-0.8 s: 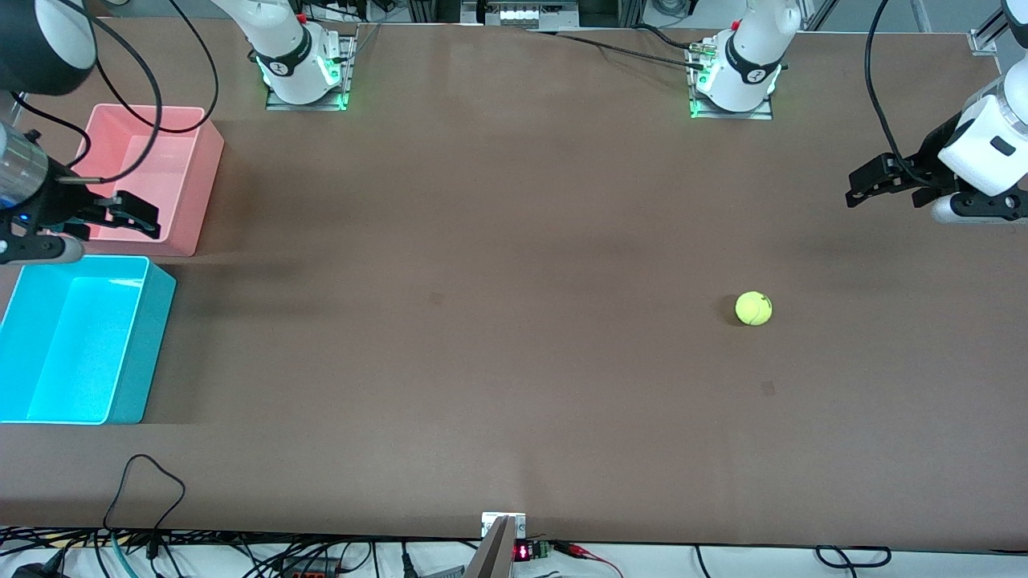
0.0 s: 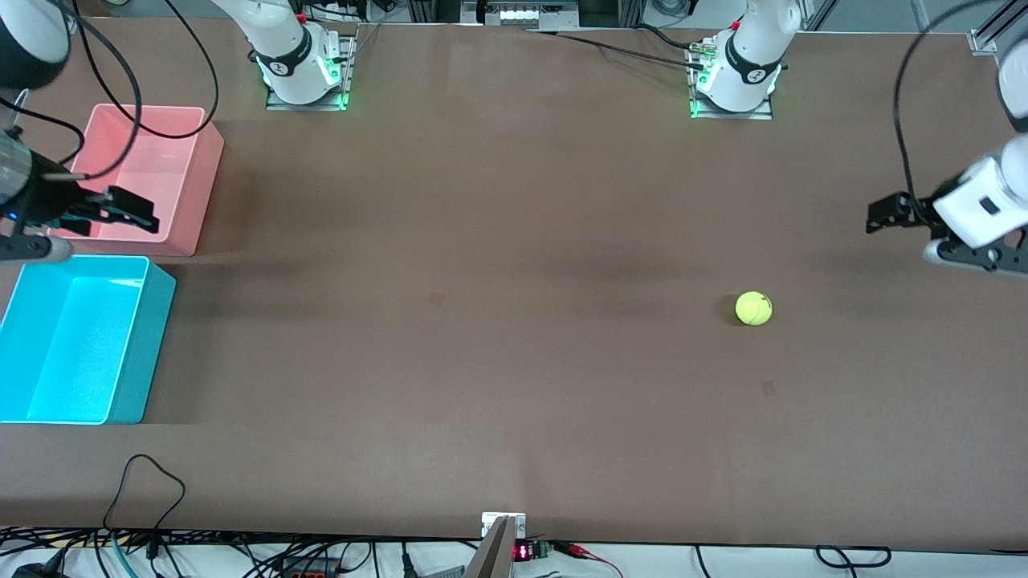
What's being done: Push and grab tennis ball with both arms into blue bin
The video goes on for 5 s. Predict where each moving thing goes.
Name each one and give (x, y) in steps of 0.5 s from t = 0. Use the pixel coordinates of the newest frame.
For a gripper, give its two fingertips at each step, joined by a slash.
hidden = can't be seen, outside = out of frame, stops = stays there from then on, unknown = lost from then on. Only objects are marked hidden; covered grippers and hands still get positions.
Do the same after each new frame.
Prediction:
yellow tennis ball: (753, 308) (753, 308) (753, 308) (753, 308) (698, 305) (641, 301) (568, 296) (475, 290) (402, 286) (353, 289) (326, 286)
robot's left gripper: (870, 228)/(929, 237) (874, 262)/(899, 282) (839, 292)/(839, 292) (816, 311)/(816, 311) (811, 310)/(811, 311) (705, 308)/(705, 308) (772, 324)/(772, 324) (826, 323)/(826, 323) (815, 314)/(815, 314) (819, 296)/(822, 298) (867, 279)/(886, 280)
robot's right gripper: (92, 231)/(154, 228) (113, 242)/(172, 240) (126, 239)/(183, 236) (129, 236)/(185, 234) (124, 235)/(179, 234) (123, 235)/(179, 234) (123, 235)/(179, 233) (137, 235)/(191, 232) (180, 251)/(230, 246) (234, 257)/(281, 247) (245, 263)/(279, 233)

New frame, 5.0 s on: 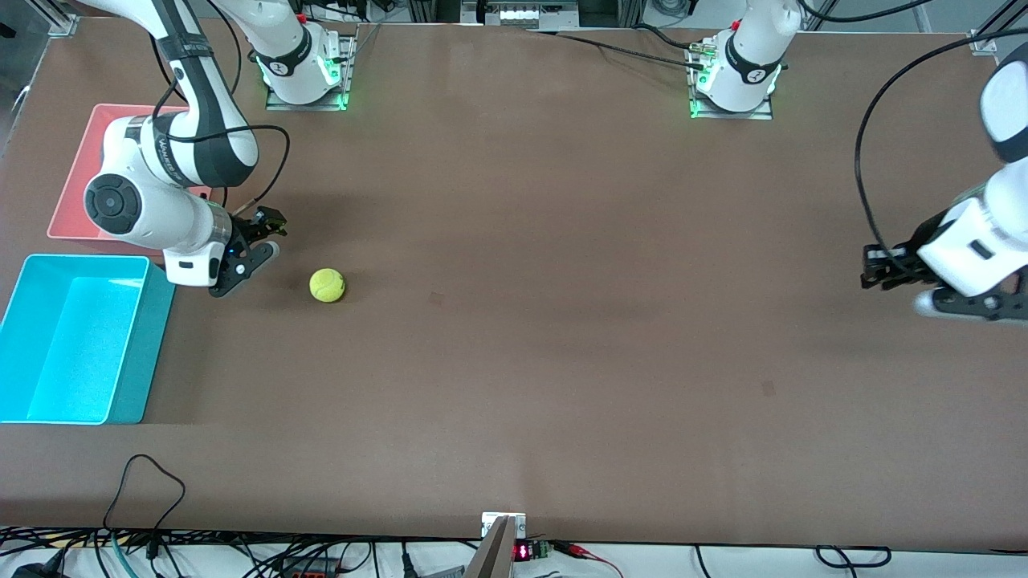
yellow tennis ball: (326, 286) (324, 289) (324, 289) (326, 289) (327, 289) (329, 288) (306, 299) (226, 312) (117, 298) (83, 278) (106, 284)
robot's left gripper: (865, 281)/(881, 282) (886, 242)/(945, 240) (878, 225)/(942, 223) (879, 224)/(943, 222) (891, 229)/(954, 226) (890, 230)/(953, 227) (867, 228)/(931, 228) stops
robot's right gripper: (245, 262)/(279, 233) (257, 280)/(279, 242) (297, 297)/(313, 258) (307, 305)/(323, 266) (314, 303)/(328, 265) (319, 302)/(331, 271) (316, 306)/(327, 280) (209, 327)/(236, 305) (86, 304)/(122, 294) (70, 280)/(105, 274) (92, 283)/(124, 279)

